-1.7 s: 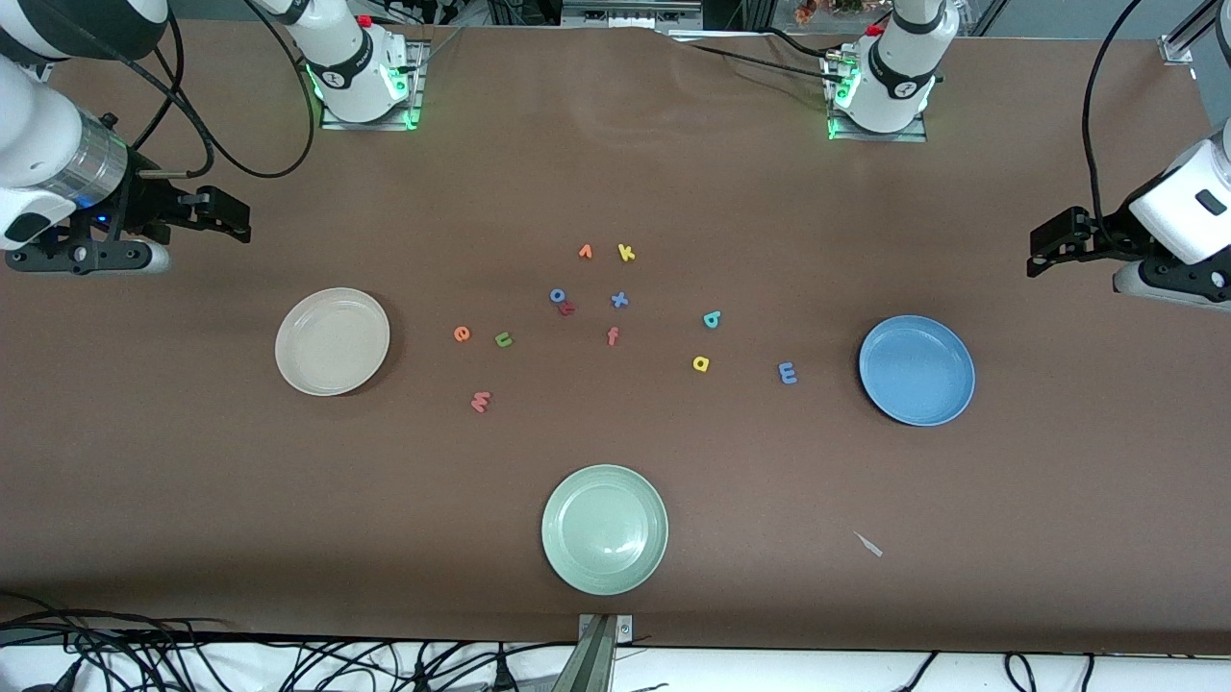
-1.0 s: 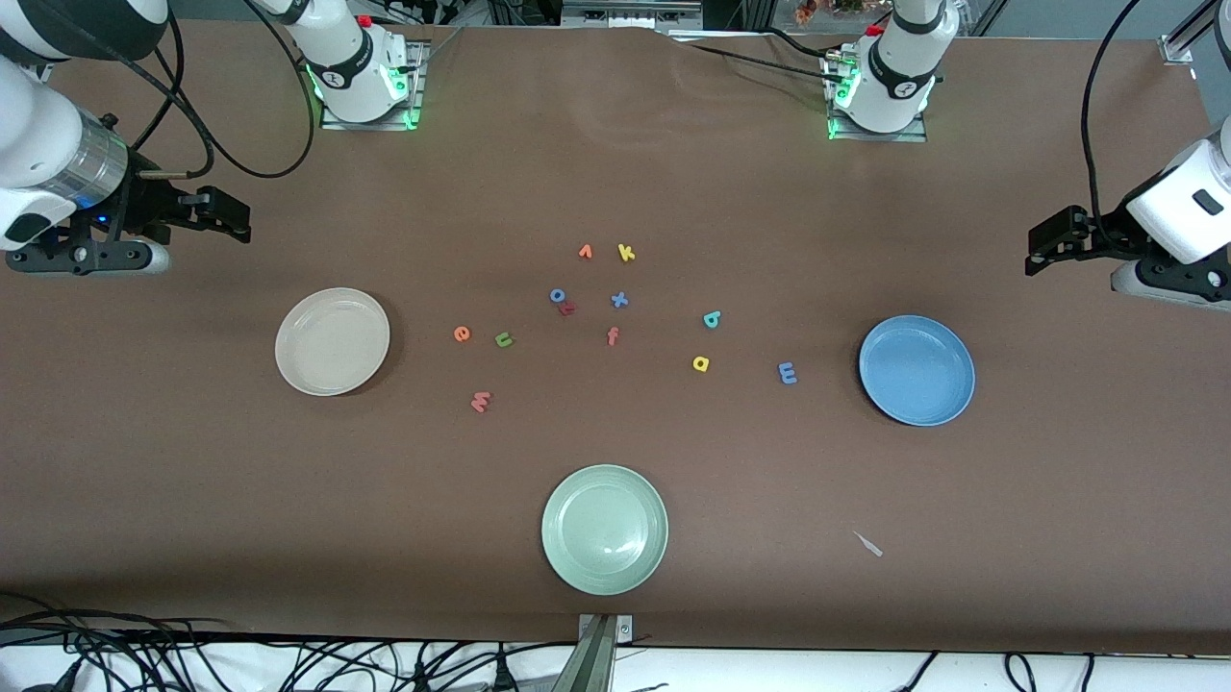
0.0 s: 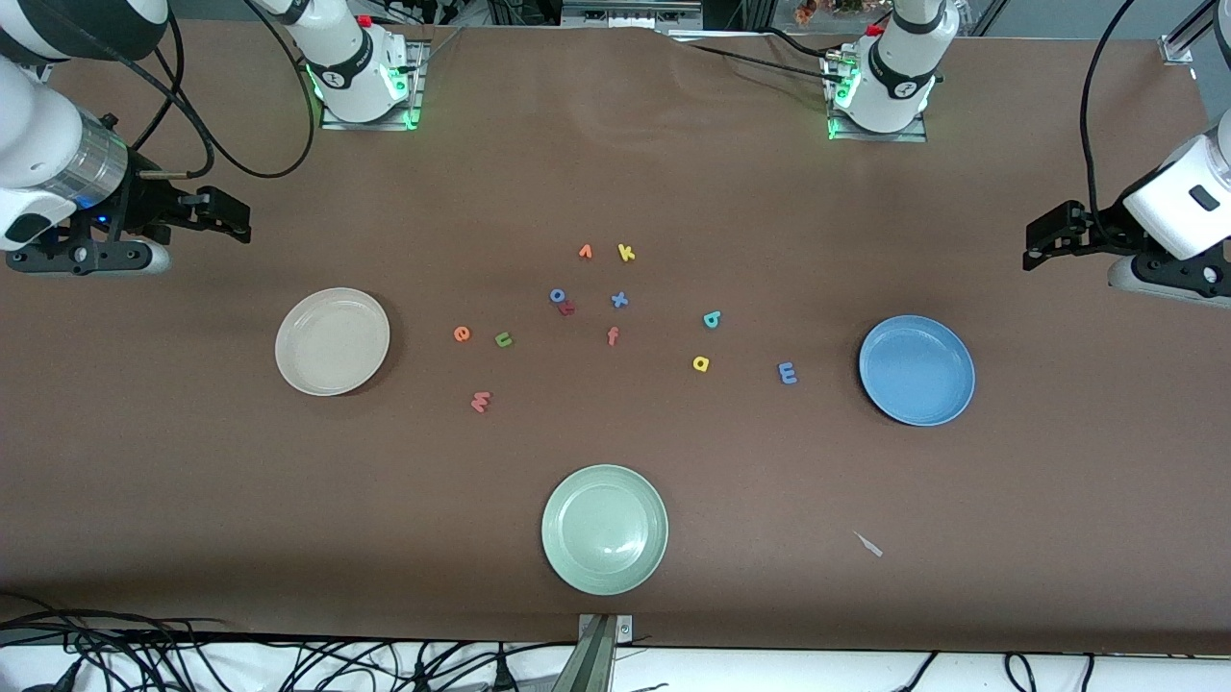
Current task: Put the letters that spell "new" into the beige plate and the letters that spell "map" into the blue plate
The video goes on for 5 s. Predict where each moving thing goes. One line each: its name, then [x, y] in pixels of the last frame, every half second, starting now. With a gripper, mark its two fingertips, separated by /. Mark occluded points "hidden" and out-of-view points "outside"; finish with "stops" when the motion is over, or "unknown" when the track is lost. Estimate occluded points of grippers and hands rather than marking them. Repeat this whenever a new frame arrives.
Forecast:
robot's left gripper: [1027, 263]/[1105, 277] [1028, 262]/[1105, 277] [1023, 262]/[1101, 277] [1023, 261]/[1101, 277] [1023, 261]/[1101, 277] [1023, 261]/[1101, 277] [1022, 261]/[1099, 277] [1021, 261]/[1099, 277] [1017, 266]/[1093, 281] [946, 275]/[1016, 296] [841, 318]/[903, 331]

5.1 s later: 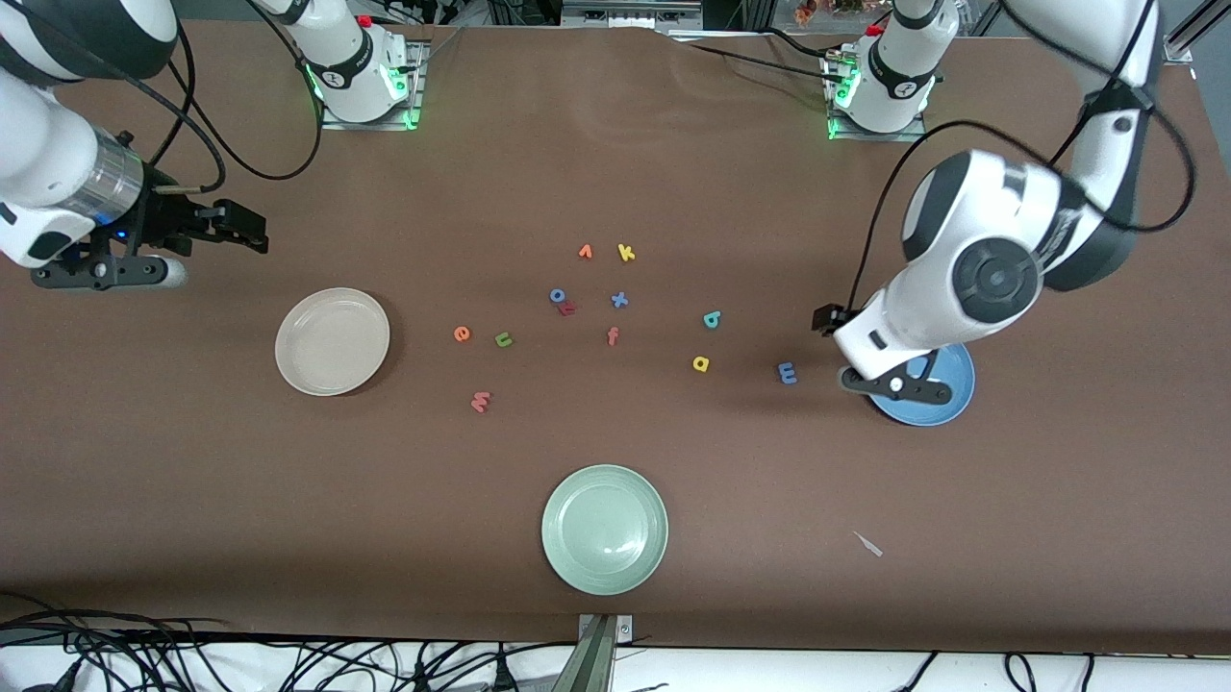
robot's left gripper: [826, 329]/[888, 339] [781, 361]/[834, 366] [768, 362]/[818, 365] [765, 366]/[805, 369] [780, 372]/[795, 373] [839, 373]/[854, 376] [919, 374]/[934, 377] [923, 370]/[937, 373] [912, 373]/[934, 377] [884, 369]/[936, 382] [770, 345]/[824, 351]
robot's right gripper: [194, 251]/[264, 248] [276, 289]/[341, 281] [344, 335]/[403, 329] [387, 344]/[441, 339] [425, 332]/[475, 329] [429, 336]/[478, 333] [433, 335]/[477, 333] [444, 334]/[476, 332] stops

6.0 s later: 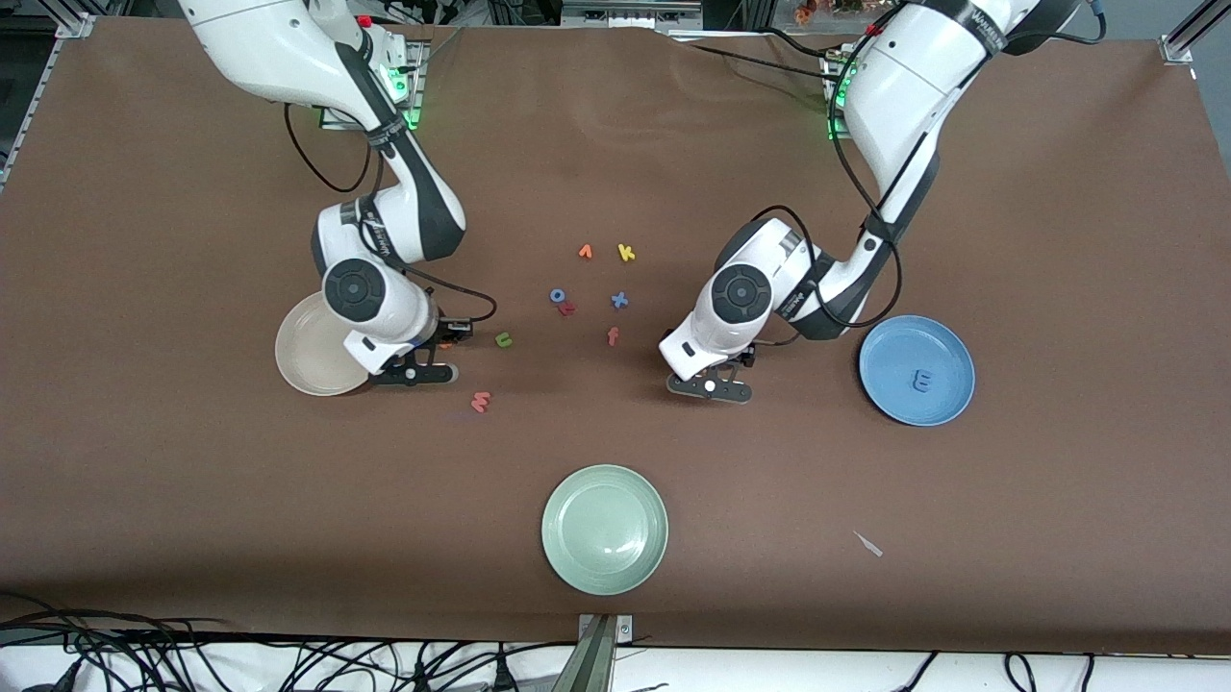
orange letter e: [444, 340] [394, 342] [346, 344] hidden hidden hidden [346, 344] stops
robot's left gripper: [676, 352]/[726, 360] [677, 353]/[724, 362] [693, 359]/[708, 362] [703, 363]/[718, 365] [805, 368]/[821, 373] [886, 363]/[901, 370] [878, 361]/[910, 377] [839, 337]/[888, 361] [722, 288]/[773, 307] [693, 296]/[739, 313] [693, 307]/[737, 325]
robot's right gripper: [438, 340]/[453, 339] [367, 338]/[383, 336] [325, 339]/[347, 337] [331, 351]/[383, 351] [380, 353]/[430, 366] [421, 367]/[467, 387] [450, 376]/[492, 400] [461, 374]/[503, 397] [464, 376]/[501, 397] [462, 383]/[496, 401] [463, 387]/[494, 404]

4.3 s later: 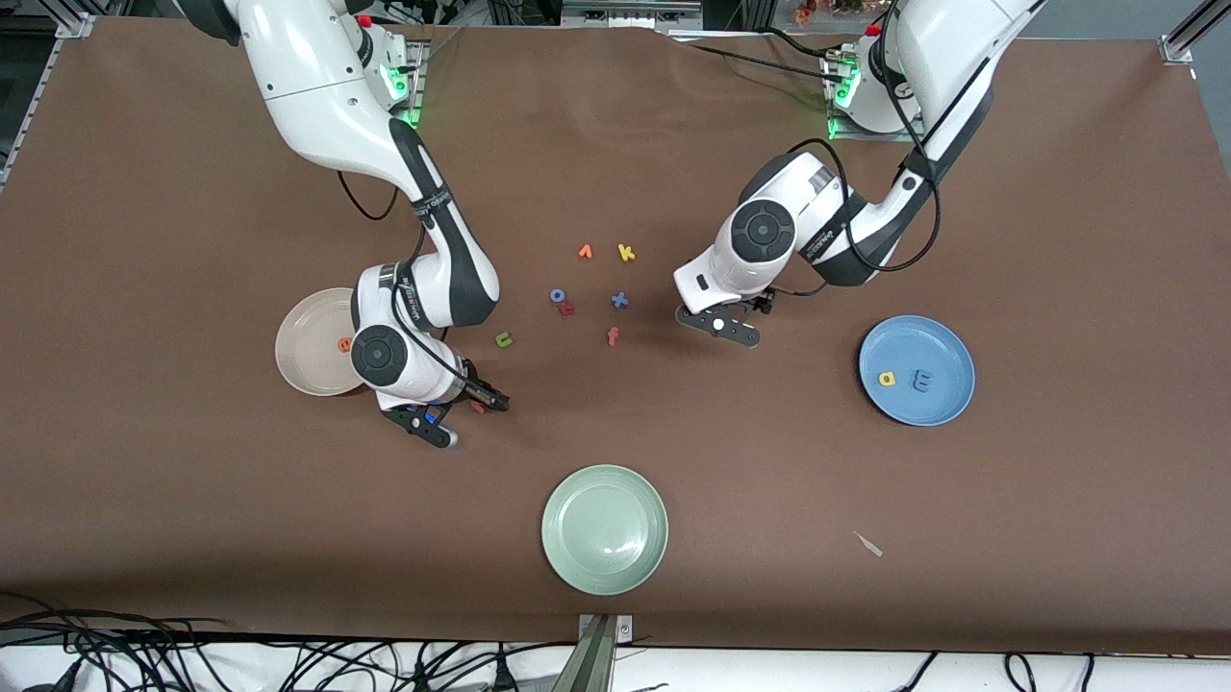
red letter w: [481, 402] [481, 402] [481, 402] [481, 402] [481, 402] hidden hidden [365, 344] hidden hidden hidden
robot's left gripper: [696, 287]/[745, 304] [692, 303]/[737, 320] [693, 307]/[736, 324] [703, 314]/[724, 322] [707, 316]/[721, 322] [758, 323]/[774, 329] [881, 346]/[895, 357] [897, 346]/[910, 357] [896, 341]/[927, 369] [919, 326]/[968, 363] [863, 281]/[928, 297]
robot's right gripper: [463, 379]/[498, 398] [462, 387]/[495, 404] [466, 390]/[491, 403] [474, 396]/[486, 402] [472, 394]/[484, 400] [411, 381]/[426, 385] [363, 351]/[378, 353] [343, 336]/[361, 338] [340, 343]/[390, 350] [402, 331]/[450, 348] [444, 325]/[490, 346]

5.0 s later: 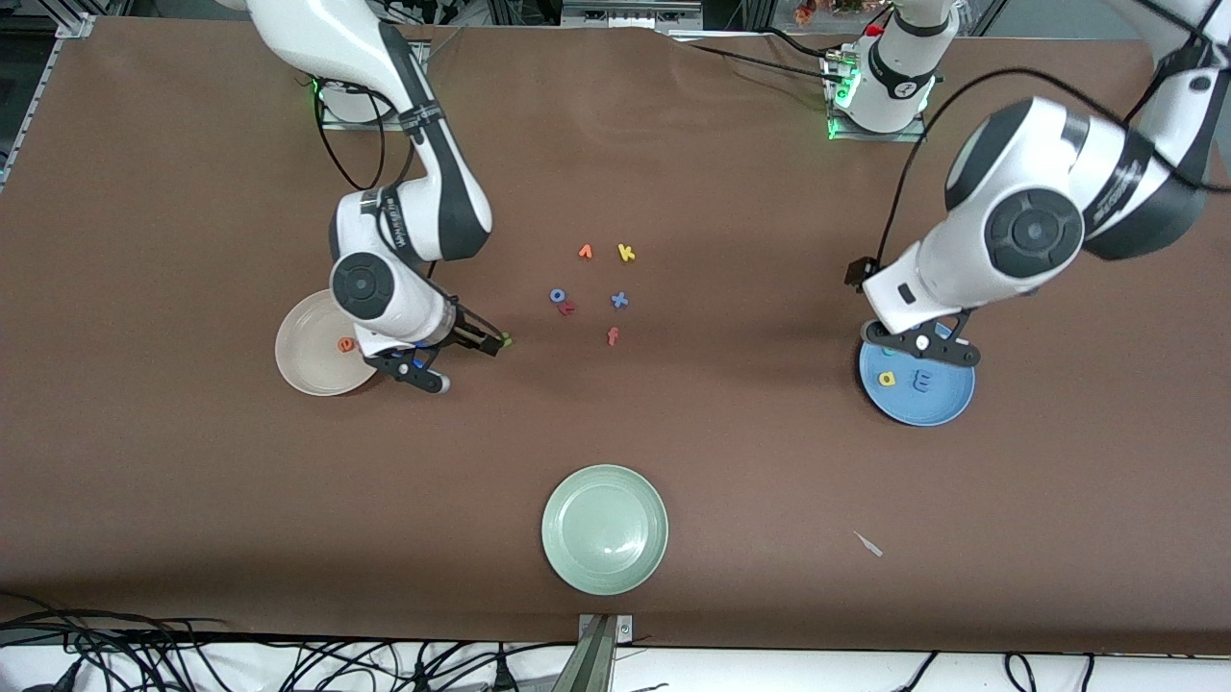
robot's left gripper: [864, 285]/[927, 302] [973, 264]/[1055, 268] [1009, 268]/[1085, 268] [1001, 239]/[1075, 239] [1011, 233]/[1085, 231] [1013, 247]/[1087, 245] [1014, 246]/[1088, 244] [1014, 238]/[1089, 236] [1016, 233]/[1091, 231] stops
robot's right gripper: [441, 325]/[487, 346] [475, 324]/[518, 347] [476, 327]/[517, 350] [483, 325]/[520, 346] [490, 328]/[520, 344] [491, 331]/[517, 344] [500, 335]/[514, 343] [503, 336]/[513, 342] [504, 329]/[516, 335] [482, 330]/[515, 342] [480, 338]/[515, 348]

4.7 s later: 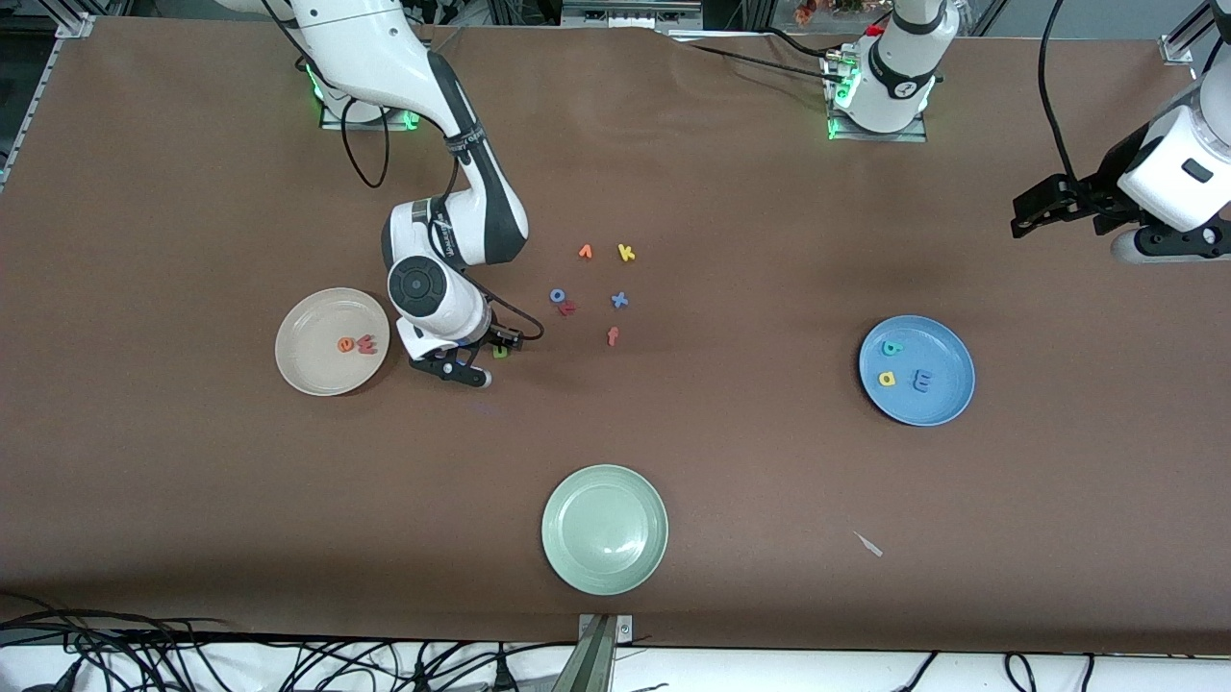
robot's right gripper: [477, 334]/[510, 344] [482, 342]/[517, 349] [482, 345]/[515, 351] [483, 349]/[511, 354] [489, 352]/[507, 355] [491, 352]/[505, 355] [494, 353]/[508, 355] [496, 353]/[510, 355] [439, 343]/[454, 345] [370, 329]/[385, 331] [332, 332]/[347, 334]

